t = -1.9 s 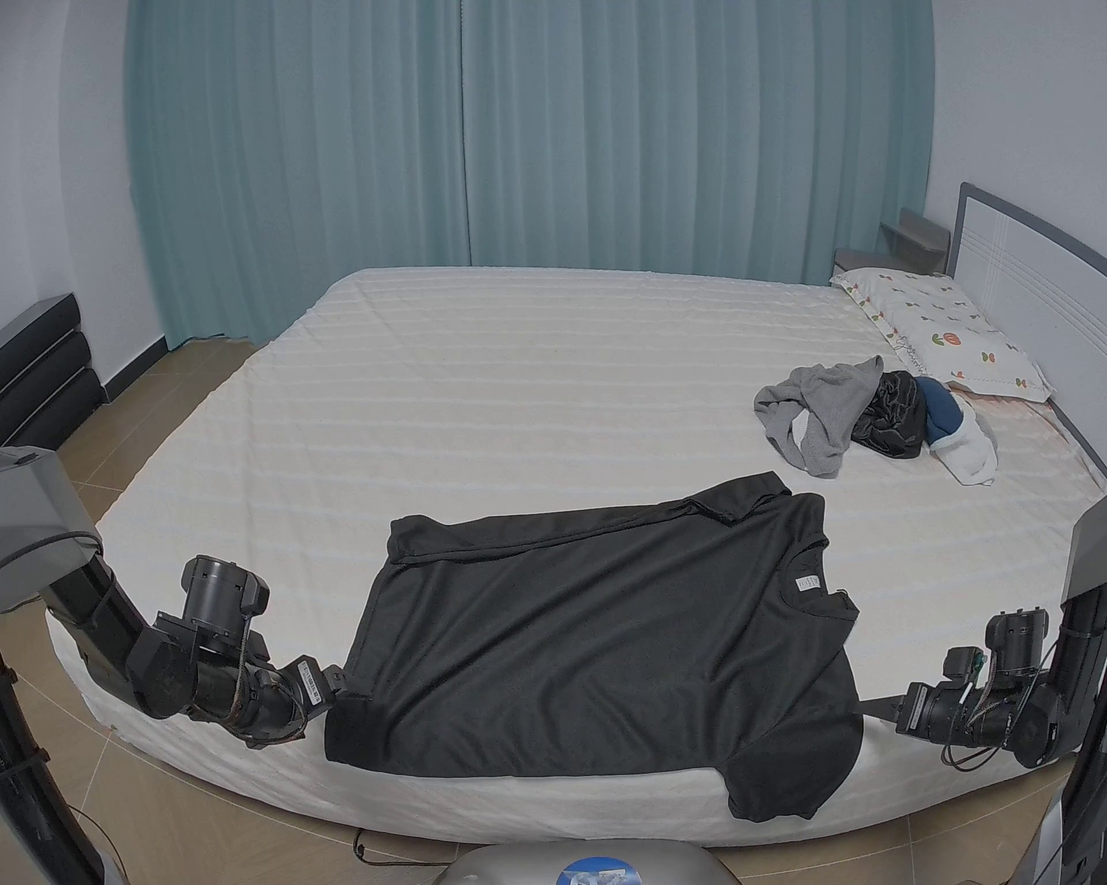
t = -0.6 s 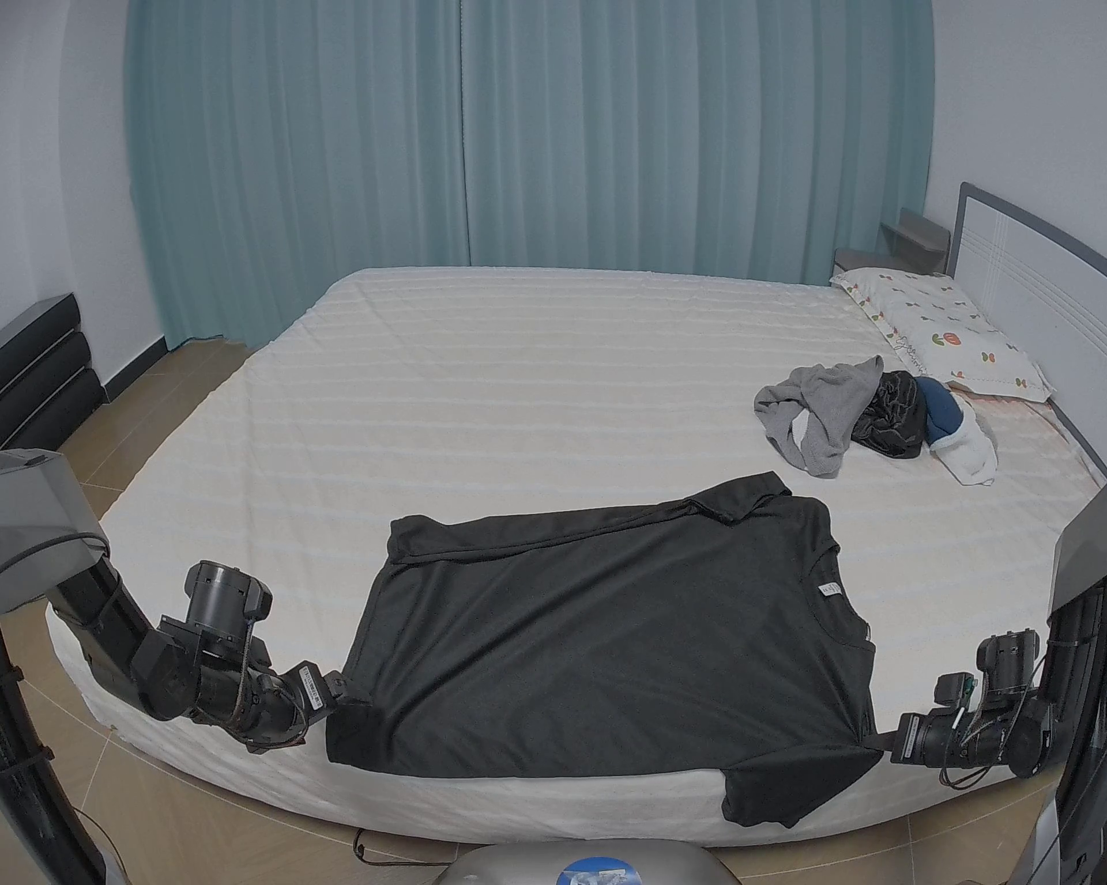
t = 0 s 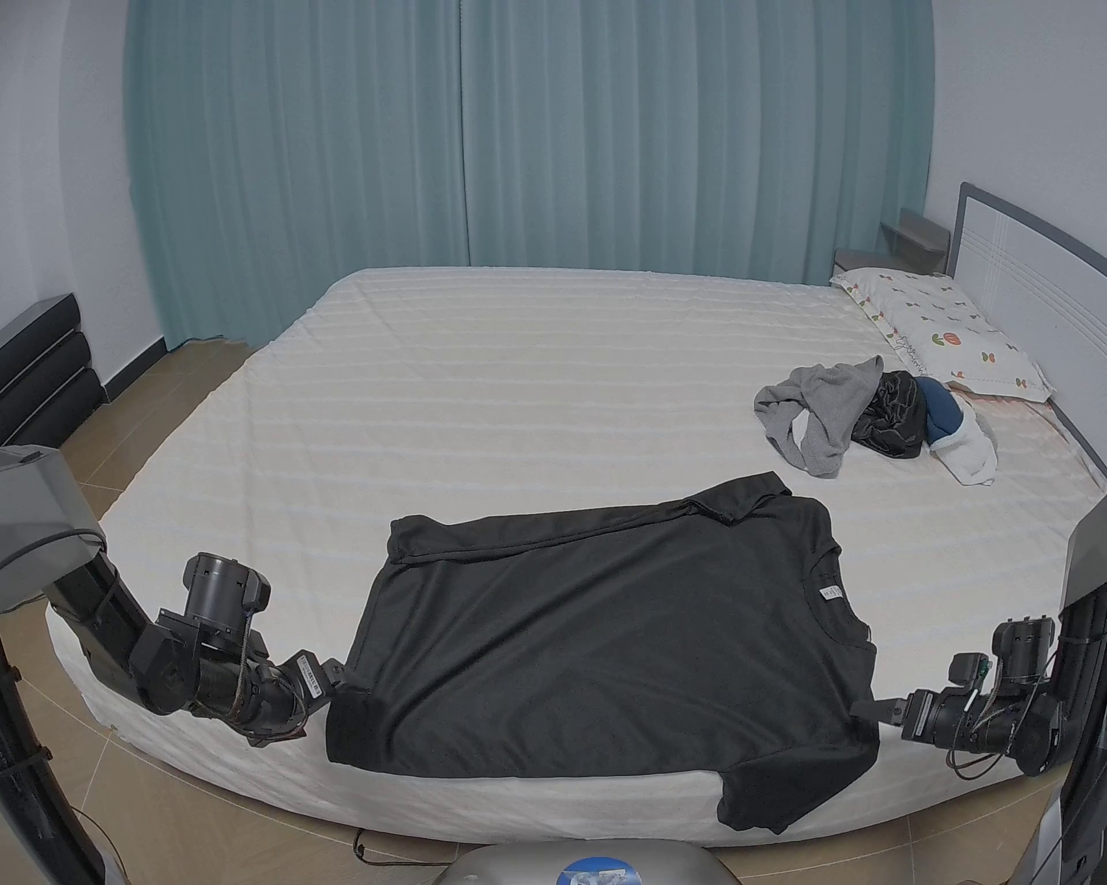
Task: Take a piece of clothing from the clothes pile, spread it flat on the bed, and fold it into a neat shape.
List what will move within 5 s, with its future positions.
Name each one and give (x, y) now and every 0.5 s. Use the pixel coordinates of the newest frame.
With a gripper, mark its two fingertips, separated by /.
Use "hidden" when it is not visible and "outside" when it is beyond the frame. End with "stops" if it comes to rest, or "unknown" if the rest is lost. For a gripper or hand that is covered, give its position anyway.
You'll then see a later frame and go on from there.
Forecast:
black T-shirt: (621, 643) (622, 664) (623, 693) (623, 697) (623, 697) (612, 691) (607, 688) (607, 688) (607, 679) stops
robot's left gripper: (305, 731)/(367, 690) (302, 716)/(361, 670) (311, 677)/(365, 623) (357, 611)/(408, 558) (389, 583)/(398, 575) (372, 533)/(375, 530) (378, 499)/(381, 496) (379, 503)/(382, 500) (373, 505)/(376, 502) (378, 509)/(381, 507) (357, 547)/(403, 500)
robot's right gripper: (857, 701)/(900, 713) (875, 638)/(912, 663) (877, 626)/(910, 656) (873, 627)/(906, 658) (873, 622)/(906, 654) (867, 567)/(901, 599) (820, 498)/(858, 532) (793, 512)/(827, 541) (817, 502)/(819, 505) (821, 481)/(824, 483) (807, 473)/(843, 510)

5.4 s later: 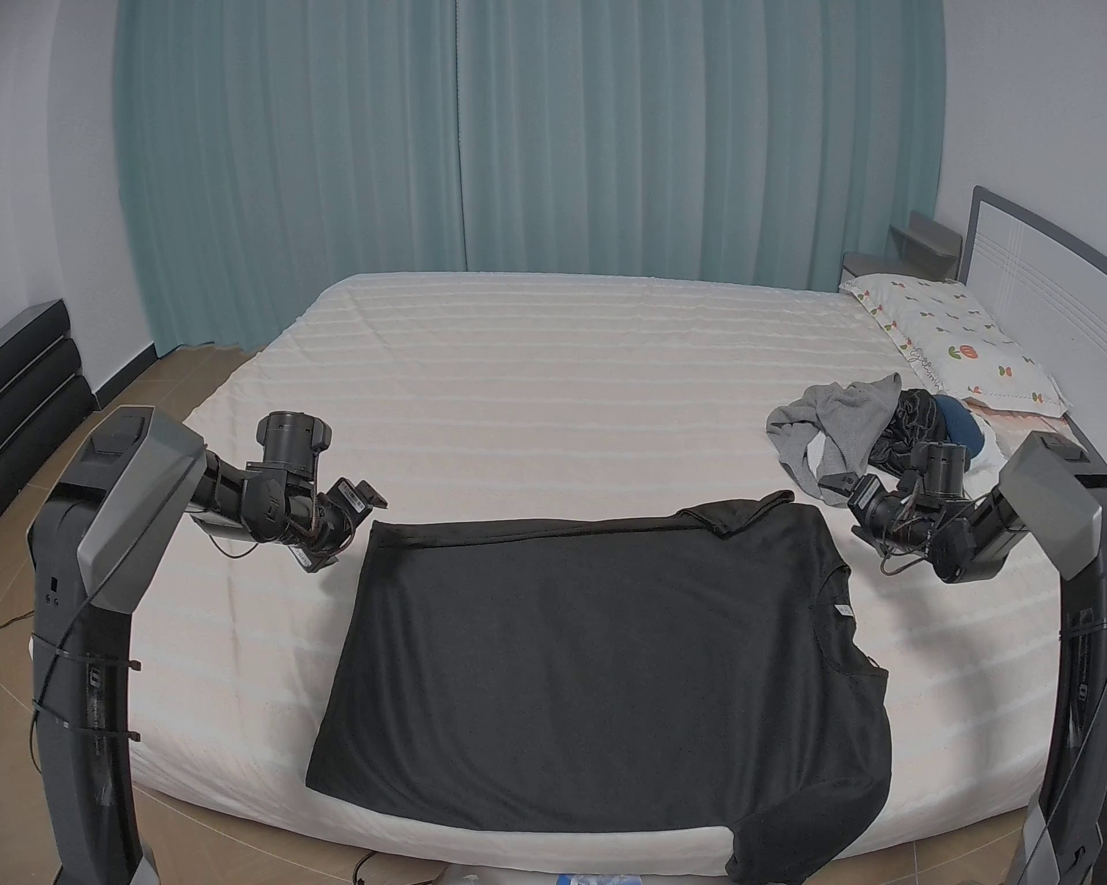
black T-shirt: (612, 676) (612, 676) (601, 665) (589, 655) (579, 640) (577, 612) stops
robot's left gripper: (336, 557)/(383, 507) (311, 640)/(362, 586) (309, 703)/(357, 648) (306, 719)/(355, 665) (298, 723)/(347, 667) (285, 732)/(342, 687) (294, 709)/(340, 670) (292, 710)/(296, 707) stops
robot's right gripper: (826, 477)/(857, 522) (859, 563)/(889, 615) (879, 601)/(905, 654) (882, 610)/(908, 663) (878, 622)/(905, 673) (874, 629)/(903, 677) (872, 635)/(901, 682) (871, 638)/(901, 685) (842, 659)/(878, 698) (809, 637)/(845, 671) (814, 608)/(816, 610)

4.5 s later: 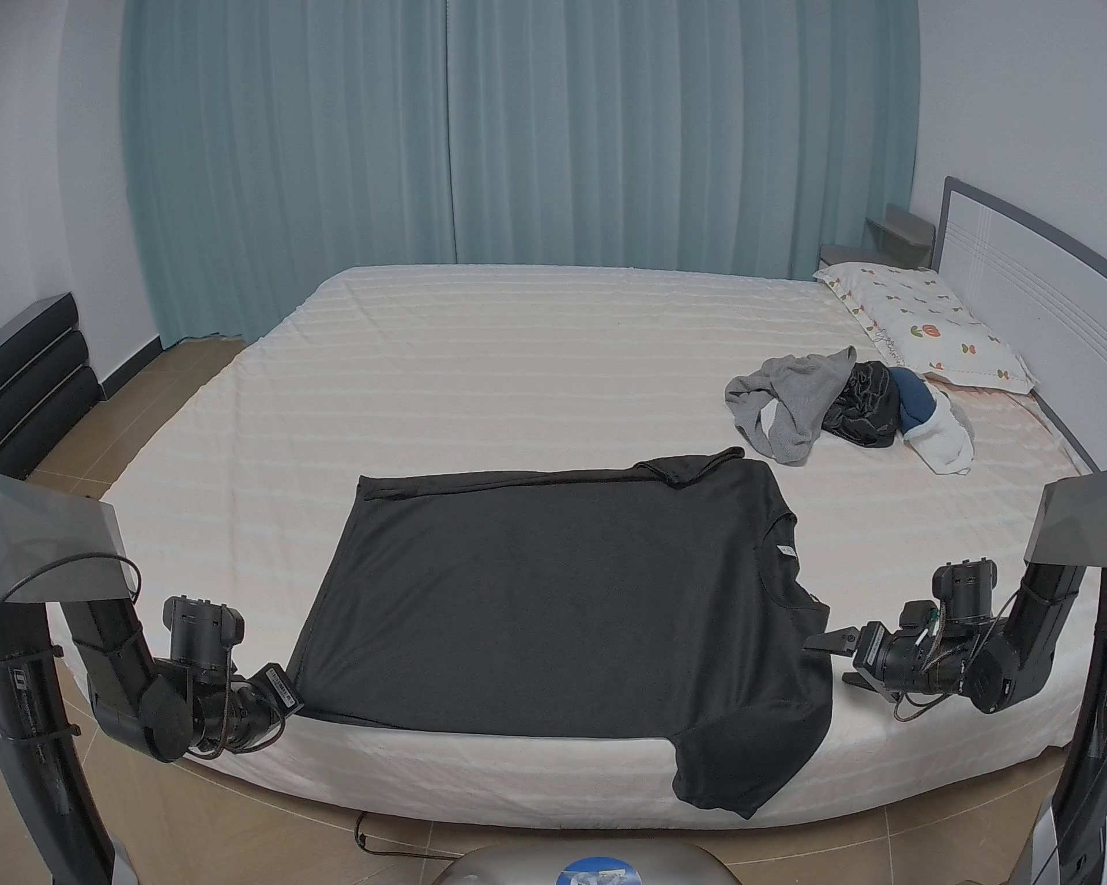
black T-shirt: (574, 607) (574, 605) (574, 605) (574, 605) (574, 605) (574, 605) (574, 605) (576, 606) (579, 609) (582, 625) (585, 629)
robot's left gripper: (290, 707)/(293, 704) (290, 706)/(293, 704) (291, 708)/(294, 706) (293, 708)/(296, 706) (293, 708)/(296, 706) (293, 709)/(296, 706) (294, 710)/(297, 707) (294, 712)/(297, 709) (292, 713)/(295, 710) (286, 728)/(290, 726) (277, 756)/(281, 755)
robot's right gripper: (809, 637)/(845, 671) (814, 608)/(816, 610) (805, 590)/(816, 601) (812, 630)/(849, 664) (797, 690)/(835, 713) (785, 683)/(823, 704) (787, 692)/(819, 707) (805, 697)/(807, 698) (833, 722)/(835, 723) (839, 761)/(842, 761) (851, 771)/(853, 771)

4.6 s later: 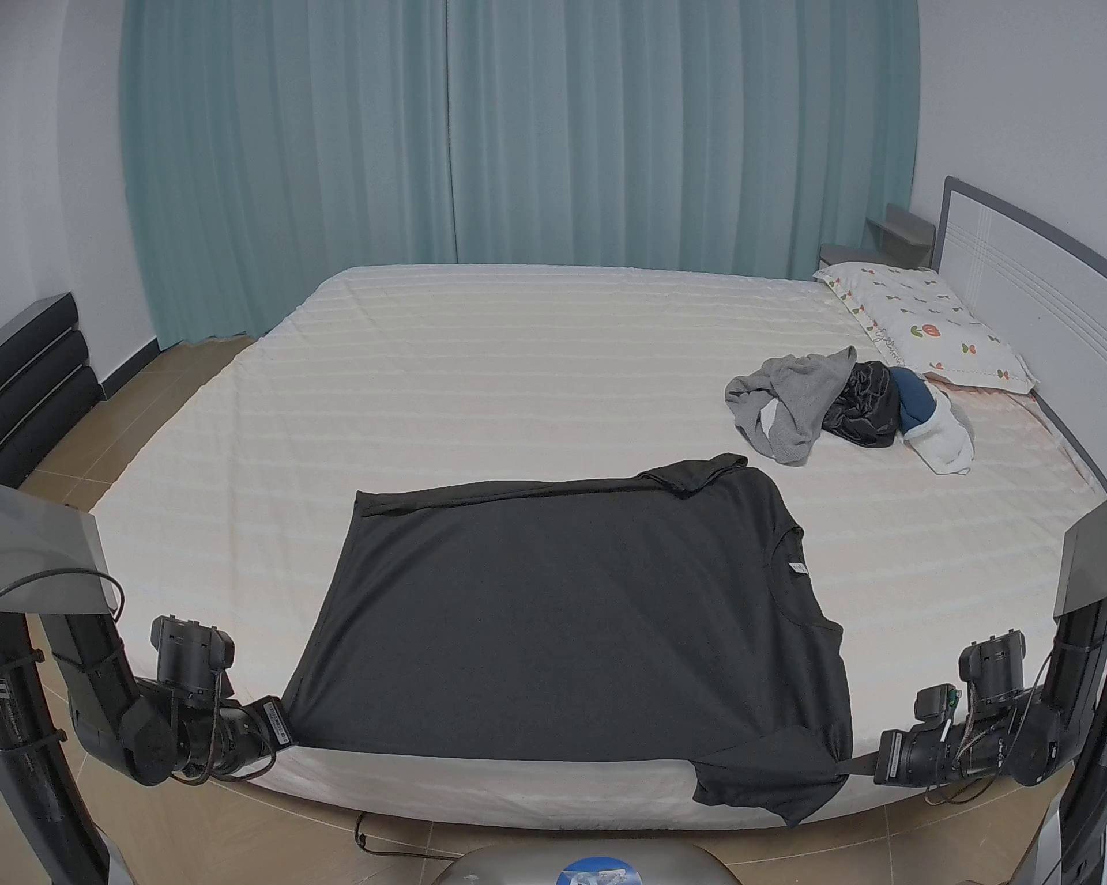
robot's left gripper: (282, 734)/(286, 732) (276, 764)/(280, 763) (268, 782)/(272, 782) (260, 704)/(265, 704) (258, 645)/(263, 644) (270, 630)/(274, 628) (295, 616)/(299, 614) (303, 622)/(322, 614) (276, 625)/(337, 591) (271, 632)/(328, 589) (286, 641)/(338, 593)
robot's right gripper: (841, 761)/(844, 761) (853, 778)/(856, 778) (863, 784)/(865, 783) (868, 709)/(870, 709) (865, 646)/(867, 647) (852, 625)/(854, 626) (826, 606)/(828, 607) (805, 606)/(809, 607) (791, 583)/(837, 615) (813, 601)/(855, 634) (813, 610)/(854, 643)

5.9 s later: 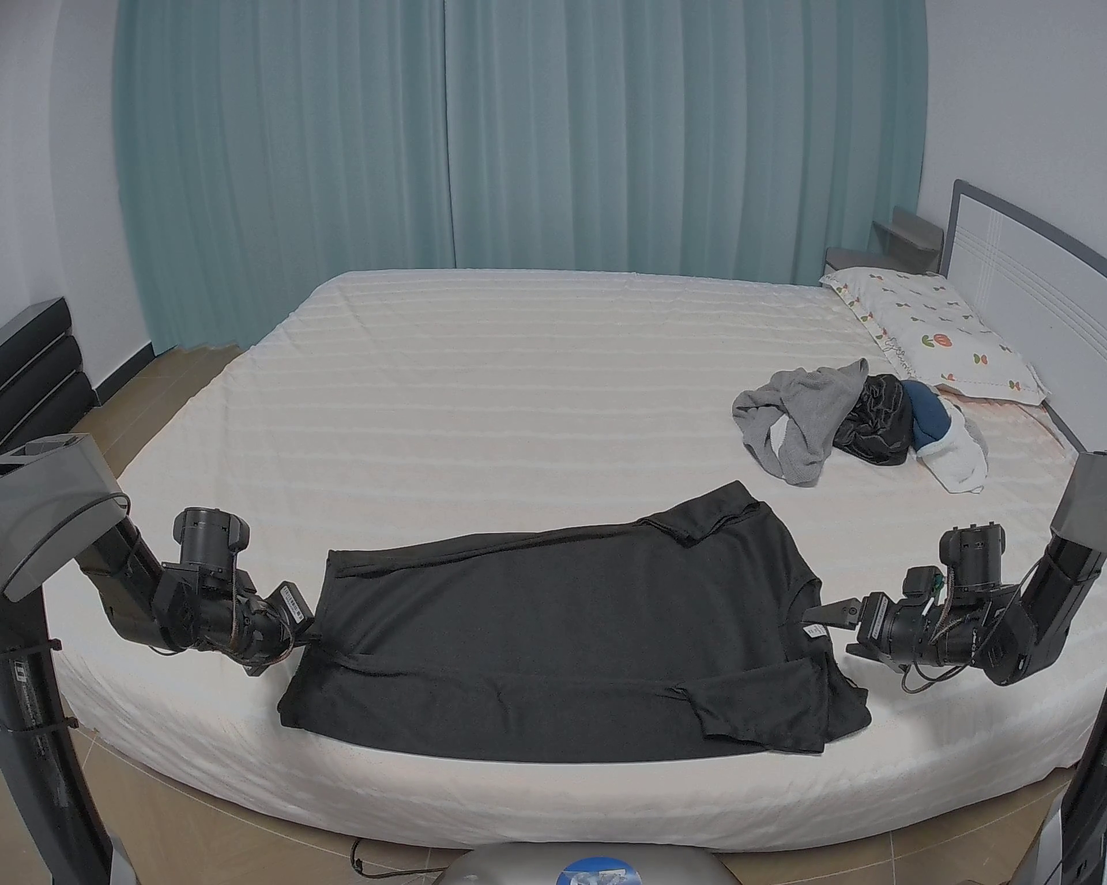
robot's left gripper: (316, 637)/(318, 634) (307, 640)/(309, 637) (306, 641)/(309, 639) (305, 641)/(308, 638) (295, 630)/(298, 627) (281, 626)/(284, 623) (277, 623)/(280, 620) (296, 629)/(298, 626) (291, 646)/(318, 617) (278, 659)/(320, 602) (273, 651)/(313, 593)
robot's right gripper: (808, 610)/(850, 641) (794, 616)/(832, 644) (789, 625)/(828, 649) (820, 644)/(822, 645) (843, 630)/(845, 631) (856, 620)/(857, 621) (859, 618)/(860, 619) (839, 612)/(841, 613) (817, 614)/(836, 629) (828, 608)/(857, 642) (831, 602)/(859, 638)

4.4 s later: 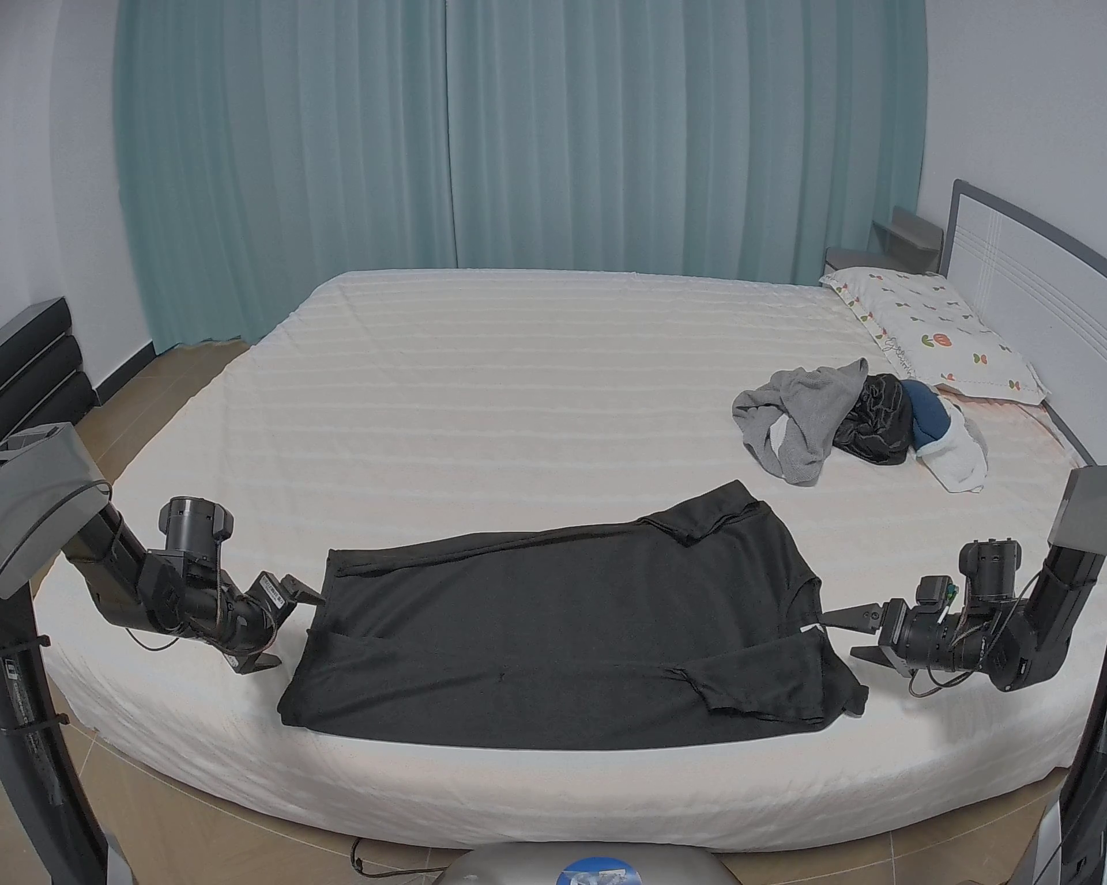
black T-shirt: (581, 641) (581, 664) (581, 676) (582, 678) (591, 680) (598, 683) (598, 683) (604, 670) stops
robot's left gripper: (279, 659)/(322, 603) (274, 653)/(316, 596) (271, 644)/(311, 584) (269, 644)/(308, 583) (267, 646)/(305, 585) (269, 648)/(307, 587) (272, 648)/(309, 587) (273, 654)/(311, 593) (273, 655)/(311, 595) (273, 637)/(311, 576) (336, 584)/(378, 528)
robot's right gripper: (825, 612)/(855, 644) (831, 602)/(859, 638) (831, 583)/(860, 621) (792, 566)/(830, 605) (768, 551)/(812, 590) (728, 542)/(776, 582) (696, 524)/(746, 562) (681, 432)/(724, 470) (695, 435)/(740, 467) (734, 474)/(776, 507) (768, 485)/(808, 521)

